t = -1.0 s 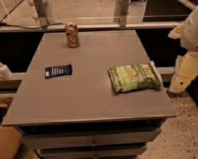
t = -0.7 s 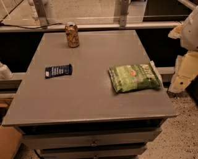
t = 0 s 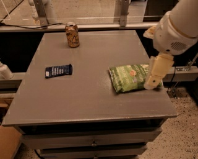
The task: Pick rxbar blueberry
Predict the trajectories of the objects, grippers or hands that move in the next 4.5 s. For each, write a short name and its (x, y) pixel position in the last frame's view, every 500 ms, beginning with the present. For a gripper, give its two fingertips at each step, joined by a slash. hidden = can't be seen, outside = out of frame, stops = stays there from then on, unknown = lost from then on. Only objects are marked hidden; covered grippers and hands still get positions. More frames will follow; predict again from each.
robot gripper: (149, 87)/(144, 35) (126, 82)/(123, 34) (105, 76)/(104, 32) (91, 76)/(93, 35) (80, 78)/(83, 39) (70, 83)/(74, 45) (61, 85)/(66, 49) (56, 84)/(60, 54) (54, 80)/(58, 62) (54, 77)/(57, 66)

